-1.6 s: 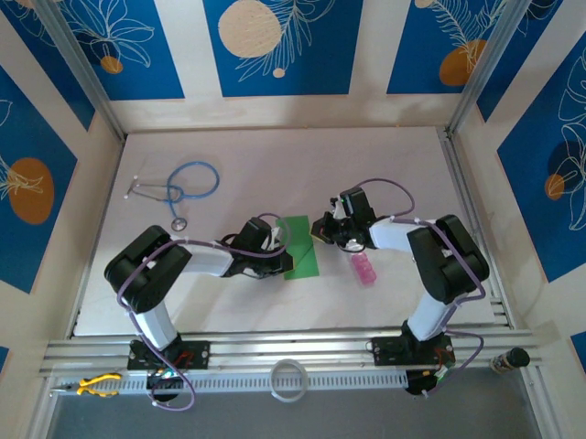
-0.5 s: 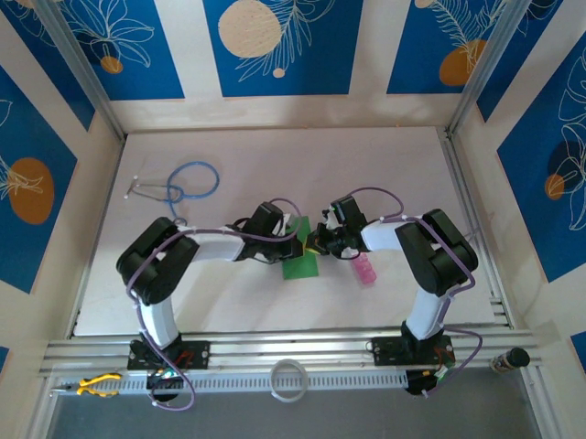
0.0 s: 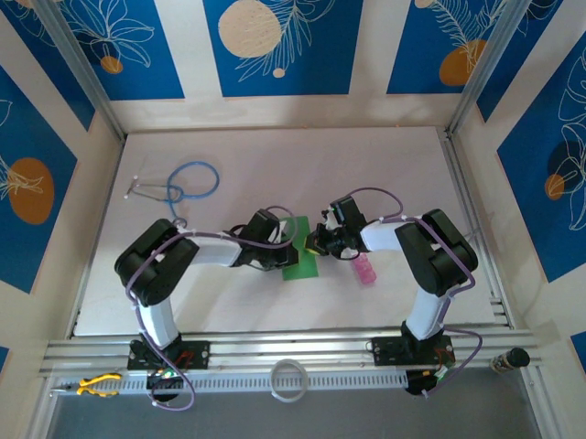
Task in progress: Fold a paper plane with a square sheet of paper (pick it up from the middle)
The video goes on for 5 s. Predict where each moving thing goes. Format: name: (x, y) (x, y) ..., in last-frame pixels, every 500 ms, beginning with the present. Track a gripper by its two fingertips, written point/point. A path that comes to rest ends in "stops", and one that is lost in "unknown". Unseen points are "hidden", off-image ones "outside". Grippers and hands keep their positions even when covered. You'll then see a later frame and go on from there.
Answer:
robot's left gripper: (298, 262)/(299, 262) (289, 274)/(290, 274) (281, 281)/(282, 281) (290, 258)/(291, 258) (287, 257)/(289, 257) stops
robot's right gripper: (307, 247)/(307, 247) (307, 247)/(307, 247) (307, 246)/(307, 246) (306, 240)/(307, 241) (312, 262)/(317, 265) (311, 267)/(319, 271) (307, 265)/(315, 269) (299, 256)/(310, 262) (299, 249)/(310, 256) (300, 244)/(310, 250) (303, 246)/(309, 250)

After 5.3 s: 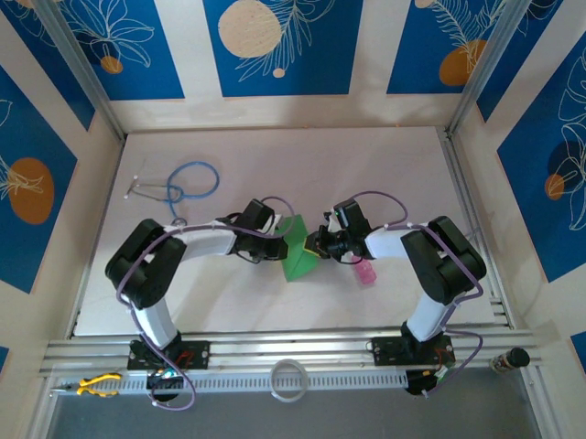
green sheet of paper: (297, 246) (300, 228) (303, 229) (295, 239) (290, 242) (286, 243) (283, 245) (281, 247) stops
robot's left gripper: (282, 255)/(285, 255) (254, 232)/(265, 232) (203, 229)/(217, 224) (180, 238)/(196, 232) (200, 241)/(216, 236) (241, 243)/(254, 240) (251, 247)/(262, 244) (254, 250)/(265, 247) (257, 254)/(268, 250) (261, 257)/(270, 253) (261, 257)/(269, 253)
robot's right gripper: (305, 246)/(307, 248) (307, 229)/(308, 229) (311, 221)/(311, 221) (279, 240)/(283, 237) (299, 225)/(304, 225) (305, 235)/(306, 235) (299, 247)/(300, 247) (293, 247)/(294, 247) stops

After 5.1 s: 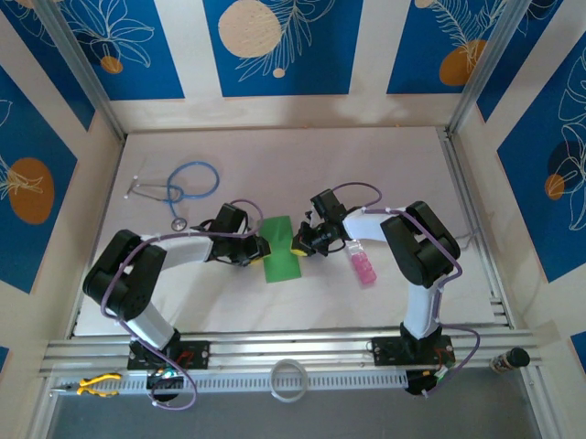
robot's right gripper: (293, 251)/(293, 251) (293, 251)/(293, 251) (293, 251)/(293, 251) (293, 251)/(293, 251) (293, 251)/(293, 251) (293, 251)/(293, 251) (293, 251)/(293, 251) (293, 251)/(293, 251) (293, 248)/(300, 251) (276, 272)/(286, 262) (261, 281)/(269, 264)

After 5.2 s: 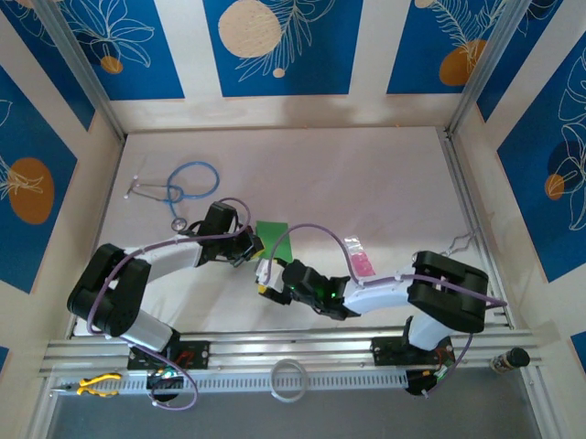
robot's left gripper: (263, 249)/(263, 249) (263, 249)/(263, 249) (263, 249)/(263, 249) (263, 249)/(263, 249) (254, 250)/(261, 245) (260, 229)/(265, 227) (271, 239)/(273, 238) (270, 246)/(271, 245) stops
robot's right gripper: (263, 282)/(270, 265) (269, 280)/(274, 269) (269, 275)/(273, 269) (272, 274)/(273, 271) (275, 273)/(275, 273) (272, 276)/(272, 276) (273, 277)/(273, 277) (278, 271)/(278, 271) (280, 268)/(280, 268) (282, 265)/(282, 265) (285, 266)/(285, 266)

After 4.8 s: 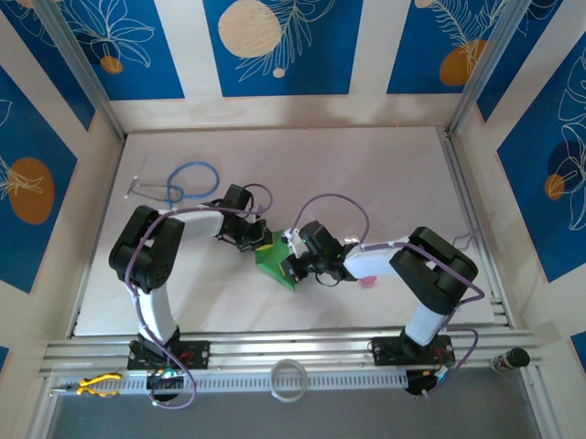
robot's left gripper: (270, 246)/(271, 245) (269, 246)/(271, 245) (270, 246)/(271, 245) (270, 246)/(271, 245) (270, 246)/(271, 245) (270, 246)/(271, 245) (268, 243)/(272, 241) (264, 243)/(265, 242) (273, 262)/(273, 261) stops

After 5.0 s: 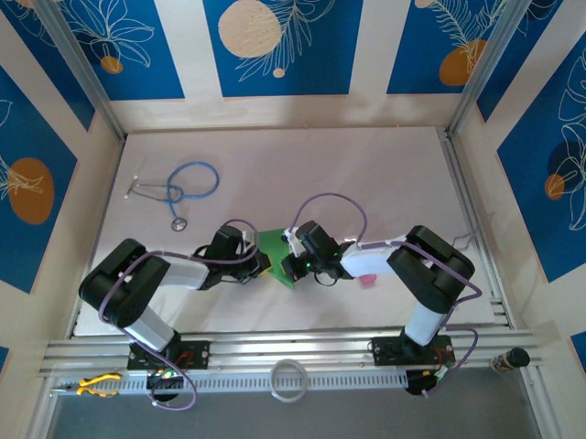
robot's right gripper: (285, 265)/(286, 265) (289, 256)/(294, 254) (277, 271)/(278, 271) (279, 279)/(280, 279) (283, 283)/(283, 283) (288, 286)/(289, 286) (285, 282)/(285, 281) (281, 282)/(282, 282) (286, 286)/(288, 286) (278, 276)/(281, 276) (281, 279)/(283, 278)

